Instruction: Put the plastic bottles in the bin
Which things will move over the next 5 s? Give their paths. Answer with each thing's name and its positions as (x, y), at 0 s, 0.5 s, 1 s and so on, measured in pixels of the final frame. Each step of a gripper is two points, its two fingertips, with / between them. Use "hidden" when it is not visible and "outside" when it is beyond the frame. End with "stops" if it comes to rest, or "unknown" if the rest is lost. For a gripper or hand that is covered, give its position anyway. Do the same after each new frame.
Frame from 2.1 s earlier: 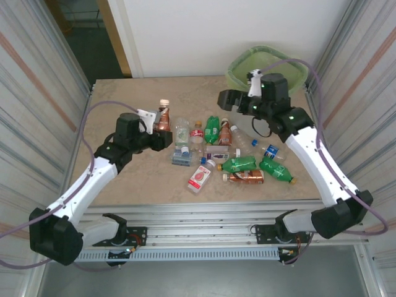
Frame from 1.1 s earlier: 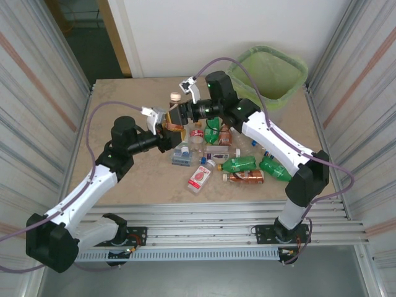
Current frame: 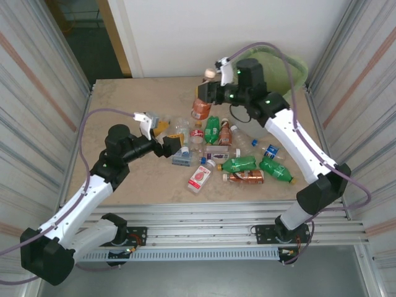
brown coffee bottle with cream cap: (204, 95) (254, 64) (273, 58) (262, 70) hidden hidden hidden hidden hidden hidden hidden
robot's left gripper: (168, 125)/(183, 136) (165, 124)/(181, 134) (164, 125)/(180, 135) (163, 126)/(180, 135) (161, 127)/(178, 136) (159, 131)/(177, 135) (170, 130)/(191, 134) (172, 133)/(192, 135) (175, 135)/(193, 137) (178, 137)/(190, 138) (175, 130)/(188, 131)
robot's right gripper: (197, 89)/(204, 88) (253, 54)/(262, 55) (272, 49)/(280, 52) (259, 68)/(266, 71) (251, 69)/(264, 74) (258, 64)/(275, 69) (272, 81)/(295, 88) (279, 87)/(304, 95) (276, 88)/(300, 96) (274, 88)/(298, 96) (265, 88)/(287, 95)

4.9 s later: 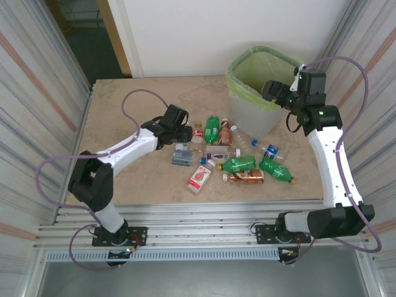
clear unlabelled bottle with white cap: (181, 129) (183, 120) (187, 116) (194, 110) (200, 104) (232, 83) (261, 62) (263, 63) (259, 75) hidden hidden
robot's left gripper: (175, 132)/(188, 133) (182, 124)/(193, 125) (190, 120)/(199, 124) (191, 121)/(200, 125) (183, 118)/(200, 126) (168, 121)/(187, 129) (160, 129)/(179, 135) (157, 130)/(177, 135) (155, 131)/(176, 136) (153, 133)/(174, 136) (145, 129)/(167, 129)
robot's right gripper: (269, 88)/(291, 96) (231, 89)/(249, 93) (193, 105)/(207, 106) (184, 110)/(193, 111) (191, 104)/(199, 105) (230, 66)/(240, 69) (266, 45)/(276, 50) (267, 47)/(276, 53) (260, 59)/(270, 66) (257, 64)/(271, 74) (264, 61)/(282, 70)

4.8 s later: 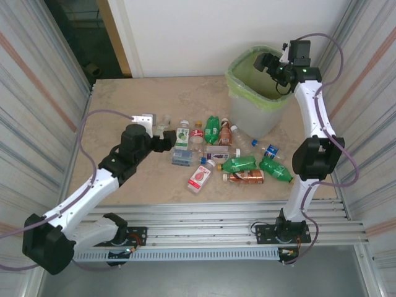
clear bottle with green neck band: (163, 131) (163, 131) (163, 131) (163, 131) (163, 130) (162, 124) (165, 110) (173, 100) (188, 97) (195, 97) (203, 96)
robot's left gripper: (150, 129)/(172, 131) (143, 129)/(164, 128) (147, 126)/(167, 128) (149, 128)/(168, 131) (151, 134)/(167, 136) (154, 137)/(164, 139) (156, 122)/(166, 123) (170, 112)/(180, 113) (186, 111)/(193, 114) (195, 111)/(201, 114) (202, 113)/(207, 118)
robot's right gripper: (258, 63)/(274, 73) (274, 69)/(297, 79) (284, 114)/(308, 124) (284, 129)/(308, 140) (282, 127)/(305, 138) (278, 126)/(301, 137) (272, 124)/(294, 134) (253, 113)/(276, 120) (216, 109)/(237, 109) (197, 106)/(215, 103) (190, 102)/(206, 100)

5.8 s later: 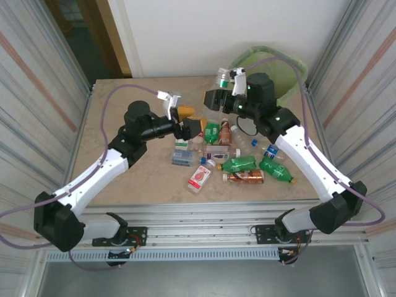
clear bottle with green neck band: (217, 95) (262, 79) (279, 73) (277, 73) (274, 80) (270, 97) hidden hidden hidden hidden hidden
robot's left gripper: (195, 111)/(205, 121) (173, 108)/(191, 120) (167, 113)/(186, 123) (161, 116)/(181, 125) (154, 119)/(175, 128) (154, 120)/(175, 128) (154, 121)/(174, 129) (155, 124)/(176, 130) (158, 125)/(179, 130) (160, 130)/(181, 134) (162, 133)/(182, 136)
robot's right gripper: (206, 95)/(218, 95) (259, 71)/(273, 75) (275, 66)/(290, 70) (270, 68)/(285, 71) (267, 73)/(281, 75) (261, 71)/(282, 73) (257, 65)/(280, 66) (262, 65)/(289, 66) (275, 100)/(302, 105) (276, 139)/(300, 148) (274, 156)/(295, 169)

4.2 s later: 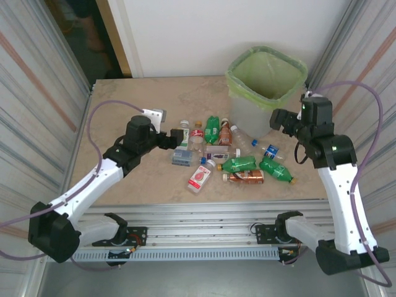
square bottle with green and white label: (182, 137) (182, 137) (182, 137) (182, 137) (183, 134) (181, 130) (177, 126) (179, 117) (180, 108) (182, 99) (196, 98)
robot's left gripper: (160, 126)/(180, 131) (160, 130)/(181, 134) (164, 134)/(182, 136) (170, 136)/(187, 138) (171, 136)/(188, 138) (169, 138)/(183, 139) (172, 138)/(180, 139) (165, 128)/(174, 129) (167, 121)/(175, 122) (183, 114)/(189, 116) (197, 113)/(202, 116)
robot's right gripper: (279, 115)/(305, 122) (274, 151)/(296, 161) (274, 154)/(294, 167) (273, 151)/(293, 164) (272, 151)/(292, 164) (272, 150)/(291, 163) (272, 149)/(291, 163) (269, 144)/(288, 156) (264, 135)/(283, 146) (253, 125)/(270, 132) (226, 109)/(241, 110)

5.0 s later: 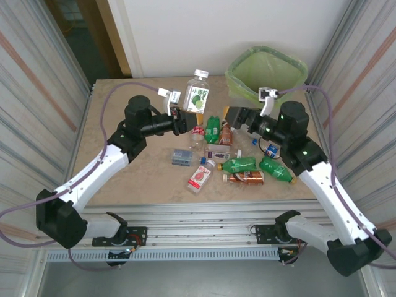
square bottle with green and white label: (196, 98) (204, 100) (207, 98) (227, 86) (263, 63) (265, 65) (262, 80) (256, 92) stops
robot's left gripper: (197, 113)/(202, 116) (206, 115)/(208, 119) (210, 118)/(211, 122) (202, 114)/(208, 123) (179, 119)/(193, 131) (171, 128)/(187, 138) (168, 131)/(185, 139) (165, 132)/(183, 139) (168, 143)/(187, 150) (182, 166)/(200, 177) (189, 173)/(206, 186)
robot's right gripper: (226, 109)/(240, 109) (197, 99)/(208, 93) (192, 97)/(195, 94) (207, 83)/(212, 82) (257, 52)/(264, 54) (258, 60)/(265, 63) (256, 70)/(266, 76) (254, 67)/(267, 74) (260, 63)/(279, 72) (273, 91)/(297, 99) (280, 122)/(304, 131)

